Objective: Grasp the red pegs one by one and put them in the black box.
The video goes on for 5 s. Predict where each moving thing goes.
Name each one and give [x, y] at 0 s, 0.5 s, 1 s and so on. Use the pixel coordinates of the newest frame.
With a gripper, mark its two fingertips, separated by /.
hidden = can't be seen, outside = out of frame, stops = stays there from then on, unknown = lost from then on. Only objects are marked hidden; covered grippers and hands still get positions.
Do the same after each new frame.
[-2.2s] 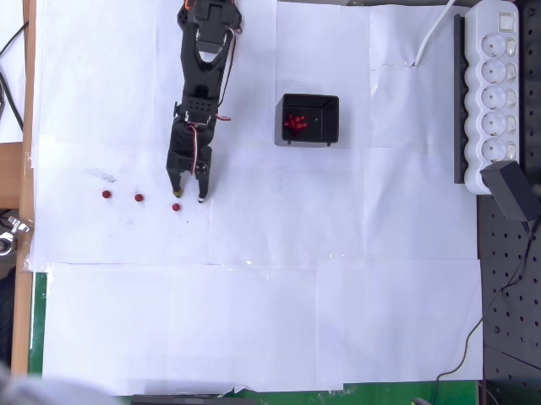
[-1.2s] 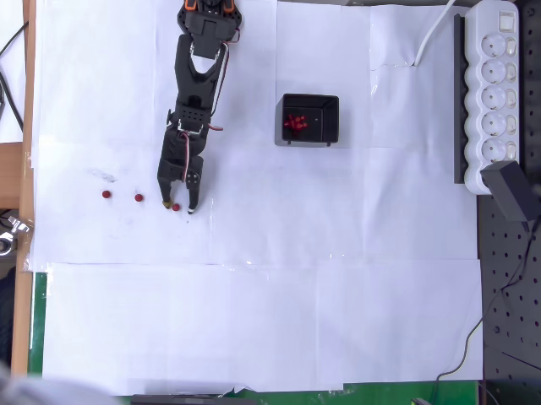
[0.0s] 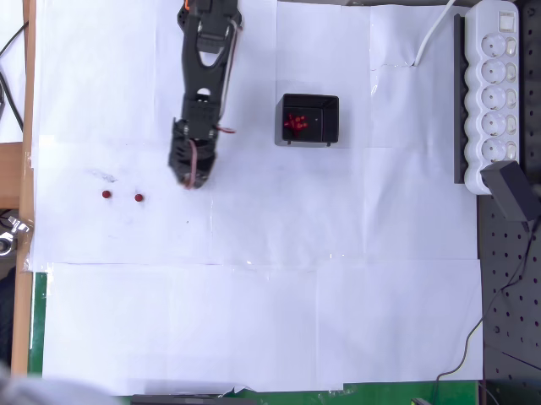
red peg: [188, 182] [287, 121] [306, 123] hidden hidden [298, 129] stops
black robot gripper: [182, 182]/[194, 185] [281, 121]/[294, 121] [300, 121]/[313, 122] [289, 130]/[308, 132] [253, 141]/[278, 145] [169, 166]/[189, 172] [151, 177]/[169, 184] [137, 191]/[156, 200] [134, 196]/[153, 205] [133, 197]/[150, 205] [133, 194]/[145, 198]

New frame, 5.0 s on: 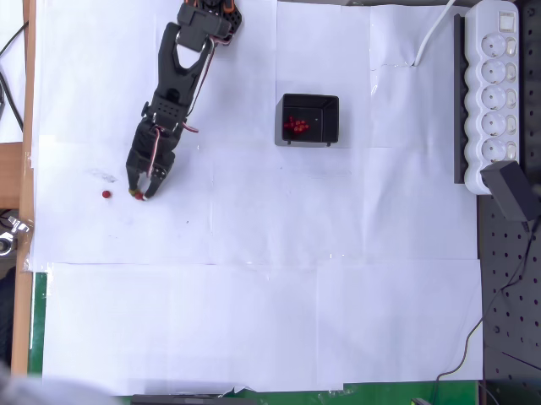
red peg: [139, 196] hidden [290, 132] [311, 131] [306, 132] stops
black robot gripper: [133, 194]/[145, 198] [192, 149]/[205, 152] [284, 131]/[296, 132] [304, 128]/[321, 128] [274, 135]/[299, 138] [210, 156]/[237, 163] [145, 167]/[167, 179] [104, 178]/[123, 192] [100, 186]/[120, 201] [98, 191]/[119, 204] [98, 192]/[113, 202]

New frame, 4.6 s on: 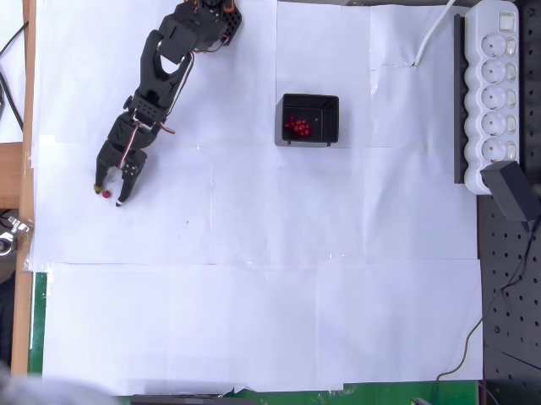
red peg: [107, 194] [107, 194] [116, 185] [211, 143] [293, 118] [297, 126] stops
black robot gripper: [98, 192]/[118, 205] [98, 192]/[112, 202] [110, 183]/[121, 188] [205, 143]/[217, 145] [286, 118]/[300, 118] [289, 123]/[308, 122] [296, 116]/[330, 116] [209, 117]/[230, 121] [204, 105]/[211, 106] [205, 95]/[212, 97] [205, 95]/[212, 97]

